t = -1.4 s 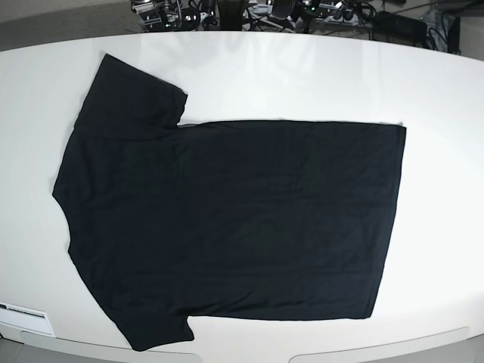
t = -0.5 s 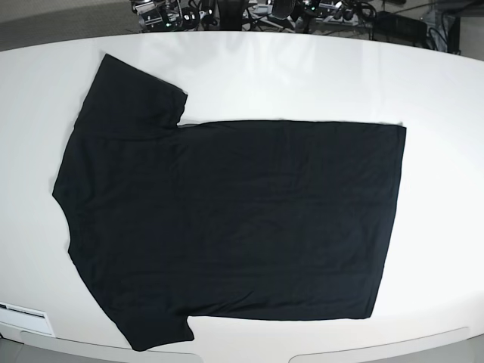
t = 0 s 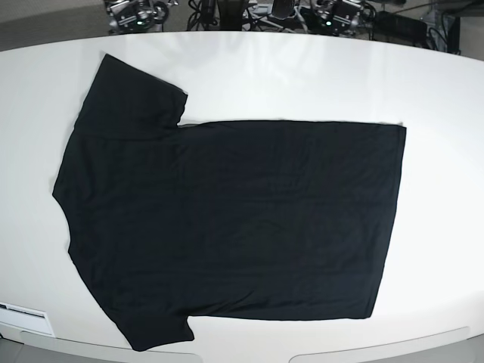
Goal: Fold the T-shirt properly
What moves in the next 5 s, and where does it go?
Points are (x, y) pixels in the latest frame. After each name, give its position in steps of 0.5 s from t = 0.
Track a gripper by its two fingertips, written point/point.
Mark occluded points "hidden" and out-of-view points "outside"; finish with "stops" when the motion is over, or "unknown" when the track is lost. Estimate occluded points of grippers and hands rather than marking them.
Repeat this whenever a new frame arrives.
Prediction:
robot's left gripper: (303, 22)/(303, 22) outside outside (390, 28)/(390, 28) (373, 95)/(373, 95) (382, 110)/(381, 109) (365, 119)/(365, 93) (396, 117)/(400, 92) (379, 124)/(380, 100) (374, 115)/(374, 114) (374, 118)/(374, 117)
robot's right gripper: (153, 19)/(152, 20) outside outside (104, 4)/(103, 4) (110, 68)/(109, 69) (138, 80)/(137, 81) (138, 79)/(137, 80) (138, 80)/(137, 81) (138, 80)/(137, 81) (142, 74)/(122, 93) (132, 80)/(127, 85)

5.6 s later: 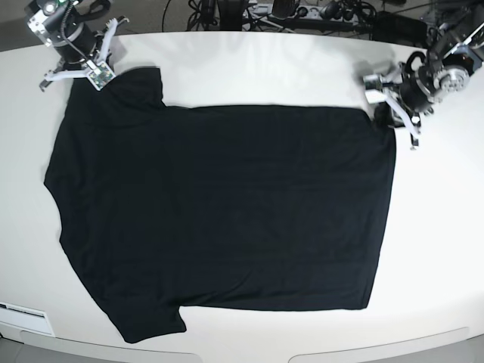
black T-shirt: (211, 200) (204, 165) (203, 138) (198, 150) (198, 163) (200, 176) (201, 179) (200, 180) (194, 183) (194, 182) (194, 178)
robot's left gripper: (372, 114)/(372, 112) (370, 69)/(370, 68) (369, 39)/(369, 38) (378, 80)/(378, 78) (365, 143)/(364, 141) (372, 169)/(371, 168) (371, 166)/(369, 165) (397, 188)/(382, 178) (393, 191)/(393, 191) (352, 179)/(351, 178) (342, 156)/(341, 156)
robot's right gripper: (107, 82)/(104, 83) (91, 45)/(89, 47) (99, 1)/(97, 3) (93, 41)/(91, 43) (87, 116)/(84, 117) (102, 139)/(100, 140) (84, 161)/(82, 162) (79, 159)/(66, 163) (73, 175)/(42, 182) (80, 157)/(79, 157) (86, 129)/(85, 129)

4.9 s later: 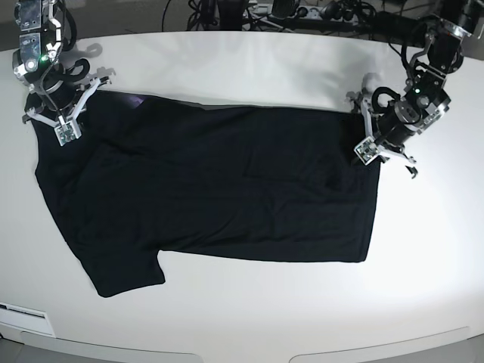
black T-shirt: (194, 182) (196, 159) (198, 136) (199, 129) (199, 125) stops
robot's left gripper: (347, 165)/(347, 164) (351, 136)/(350, 135) (352, 71)/(352, 71) (358, 80)/(357, 79) (360, 86)/(360, 85) (356, 106)/(356, 106) (410, 183)/(409, 182) (404, 196)/(388, 197) (352, 194)/(339, 193) (349, 191)/(348, 191) (350, 189)/(349, 189)
robot's right gripper: (88, 132)/(86, 133) (87, 101)/(86, 101) (88, 76)/(87, 77) (87, 57)/(86, 58) (82, 61)/(81, 61) (74, 80)/(73, 80) (75, 82)/(69, 85) (74, 83)/(68, 86) (74, 84)/(68, 87) (68, 180)/(50, 184) (77, 235)/(62, 231)

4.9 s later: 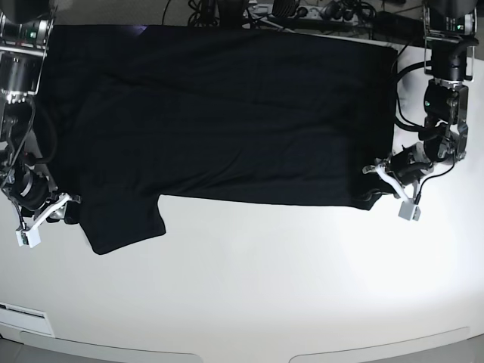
black T-shirt: (200, 121) (200, 121) (200, 121) (209, 112) (215, 100) (214, 88) (212, 81) (212, 77) (212, 77) (215, 82) (182, 108)
robot's left gripper: (350, 189)/(348, 188) (349, 188)/(348, 188) (348, 189)/(347, 189) (336, 181)/(335, 181) (369, 184)/(368, 183) (369, 128)/(368, 127) (375, 114)/(375, 112) (375, 92)/(369, 75) (371, 99)/(364, 83) (371, 99)/(364, 83) (385, 124)/(377, 107)
robot's right gripper: (77, 227)/(60, 225) (90, 231)/(78, 226) (101, 239)/(99, 239) (100, 185)/(98, 186) (72, 151)/(70, 152) (73, 139)/(71, 141) (76, 115)/(74, 116) (82, 118)/(68, 132) (106, 129)/(105, 129) (121, 106)/(120, 107) (94, 134)/(93, 134)

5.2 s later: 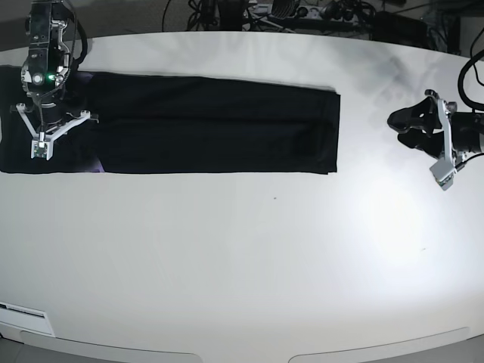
black T-shirt: (159, 124) (168, 124) (177, 124) (186, 124) (186, 124) (198, 119) (215, 119) (216, 125) (206, 126) (182, 127) (175, 127)
robot's left gripper: (395, 138)/(386, 122) (407, 169)/(394, 157) (389, 148)/(381, 149) (347, 150)/(339, 150) (334, 147)/(333, 147) (338, 146)/(337, 146) (382, 149)/(381, 149) (379, 154)/(378, 154) (316, 164)/(315, 163) (248, 169)/(247, 168) (233, 173)/(230, 169)
robot's right gripper: (68, 131)/(67, 130) (85, 140)/(67, 140) (89, 146)/(70, 147) (91, 145)/(72, 147) (91, 145)/(72, 147) (82, 186)/(66, 188) (101, 150)/(100, 151) (99, 133)/(98, 134) (100, 132)/(99, 133) (101, 132)/(100, 132) (105, 130)/(104, 131)

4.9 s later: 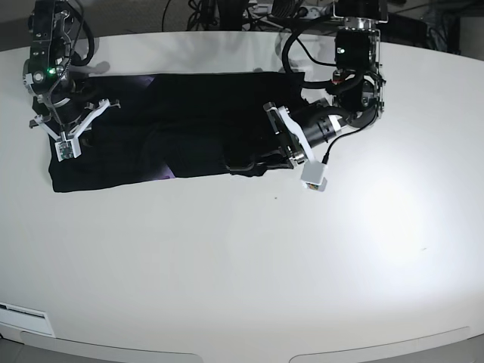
robot's left gripper: (230, 167)/(229, 166) (233, 177)/(223, 165) (223, 173)/(212, 161) (224, 155)/(212, 146) (243, 169)/(235, 153) (310, 170)/(310, 170) (240, 133)/(239, 132) (196, 112)/(196, 112) (275, 159)/(275, 158) (210, 119)/(210, 119) (177, 126)/(177, 125)
robot's right gripper: (102, 132)/(101, 132) (117, 127)/(101, 132) stops

